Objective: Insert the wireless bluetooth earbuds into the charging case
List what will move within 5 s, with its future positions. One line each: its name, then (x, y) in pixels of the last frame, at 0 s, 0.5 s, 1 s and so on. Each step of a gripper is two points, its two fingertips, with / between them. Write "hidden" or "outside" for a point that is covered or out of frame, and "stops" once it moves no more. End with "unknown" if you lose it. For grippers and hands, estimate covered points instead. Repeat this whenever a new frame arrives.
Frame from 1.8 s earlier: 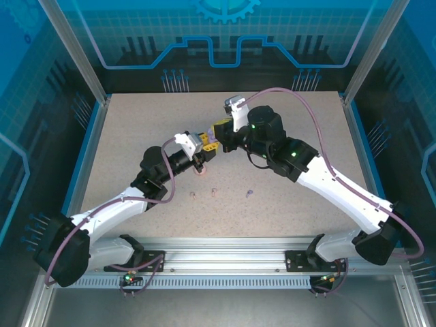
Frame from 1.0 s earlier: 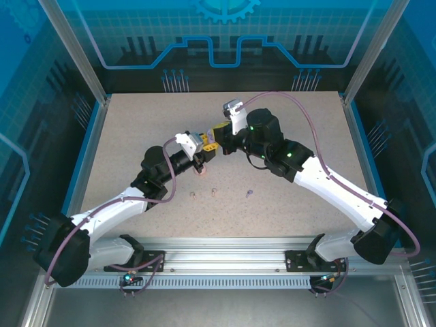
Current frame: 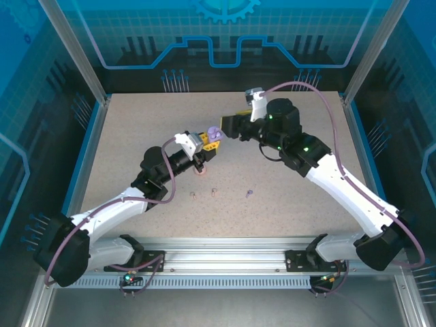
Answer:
robot's right gripper: (222, 119)/(236, 115) (225, 126)/(235, 125) (216, 134)/(224, 133) (213, 133)/(224, 131) (213, 135)/(223, 132) (208, 133)/(218, 130) (205, 132)/(215, 129) (202, 133)/(215, 128) (208, 134)/(219, 128) stops

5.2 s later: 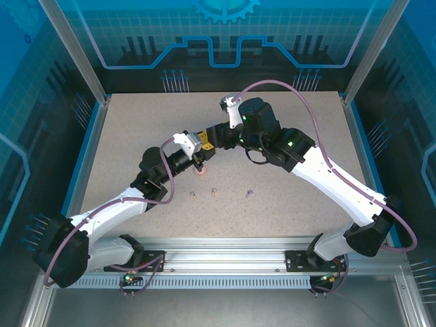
robot's right gripper: (209, 131)/(221, 126) (216, 132)/(228, 128) (208, 130)/(220, 126) (207, 132)/(218, 129) (208, 142)/(216, 139) (212, 134)/(222, 130) (209, 133)/(218, 130) (212, 138)/(219, 134) (212, 139)/(219, 135) (216, 156)/(222, 151) (217, 145)/(223, 142)

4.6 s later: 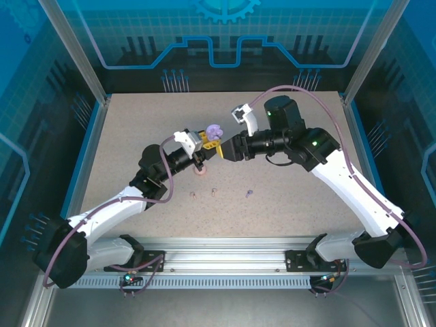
robot's right gripper: (218, 150)/(224, 146) (215, 145)/(222, 142) (206, 142)/(213, 139) (204, 138)/(211, 135) (249, 142)/(259, 143) (251, 179)/(261, 181) (248, 187)/(256, 189) (247, 189)/(254, 191) stops

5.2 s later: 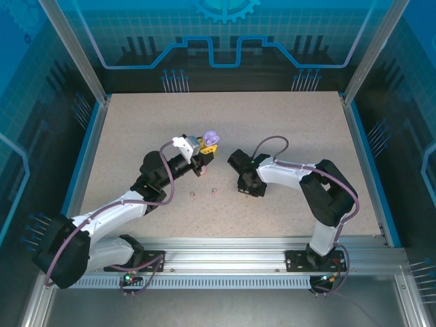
purple charging case: (211, 138) (211, 138) (213, 139) (215, 140) (217, 142) (217, 143) (218, 144) (218, 145) (219, 144) (221, 143) (224, 145)
purple earbud: (210, 138) (209, 137) (211, 139) (213, 141) (215, 142) (215, 143) (216, 145) (216, 146) (216, 145) (219, 144) (221, 145)
purple earbud: (248, 194) (245, 195) hidden hidden hidden hidden hidden hidden hidden (223, 145) (225, 145)
robot's left gripper: (212, 141)/(216, 145) (212, 140)/(215, 144) (211, 140)/(214, 144) (213, 144)/(216, 148) (219, 146)/(221, 149) (219, 145)/(222, 149) (219, 146)/(222, 150) (220, 149)/(223, 152) (220, 148)/(223, 152) (221, 146)/(224, 150) (225, 148)/(228, 152)
robot's right gripper: (247, 191)/(251, 192) (243, 190)/(247, 191) (252, 163)/(256, 164) (244, 122)/(248, 122) (225, 133)/(230, 132) (221, 135)/(225, 133) (219, 135)/(223, 134) (221, 140)/(225, 138) (215, 145)/(229, 138) (228, 115)/(238, 113) (216, 127)/(219, 127)

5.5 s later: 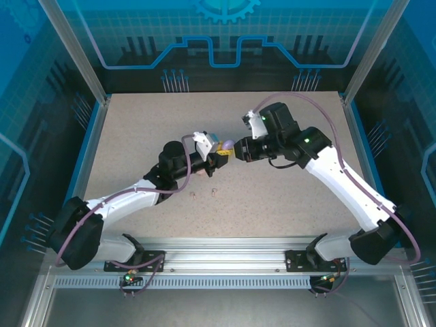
purple charging case: (228, 145) (243, 154) (261, 157) (261, 161) (261, 166) (261, 169) (261, 169) (261, 169) hidden hidden hidden
robot's left gripper: (229, 147)/(231, 150) (242, 157)/(245, 159) (260, 160)/(263, 162) (261, 164)/(264, 165) (258, 167)/(264, 169) (249, 163)/(257, 164) (230, 137)/(240, 141) (195, 132)/(212, 136) (166, 127)/(184, 126) (155, 124)/(172, 120) (155, 128)/(171, 123)
robot's right gripper: (235, 151)/(239, 150) (268, 150)/(281, 154) (277, 154)/(291, 160) (278, 158)/(291, 164) (278, 157)/(292, 164) (279, 157)/(294, 164) (269, 156)/(285, 161) (226, 159)/(244, 160) (198, 161)/(216, 162) (194, 167)/(211, 167) (193, 170)/(208, 171)

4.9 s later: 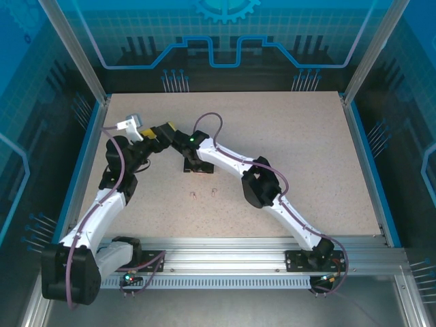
pink charging case: (200, 169) (200, 169) (199, 168) (210, 163) (236, 134) (231, 136) (227, 137) (225, 136) (224, 136) (224, 136) (225, 141)
robot's left gripper: (156, 128)/(171, 123) (156, 129)/(170, 124) (156, 128)/(171, 124) (164, 128)/(176, 125) (196, 144)/(206, 143) (213, 145)/(221, 146) (220, 139)/(226, 141) (223, 138)/(227, 138) (224, 136)/(226, 137) (224, 136)/(226, 136) (224, 142)/(225, 142)
robot's right gripper: (193, 170)/(208, 170) (194, 170)/(208, 170) (196, 169)/(204, 169) (205, 163)/(214, 164) (232, 130)/(241, 135) (230, 131)/(237, 138) (224, 131)/(230, 138) (221, 132)/(227, 139) (221, 131)/(228, 138) (219, 127)/(229, 140) (242, 117)/(254, 130)

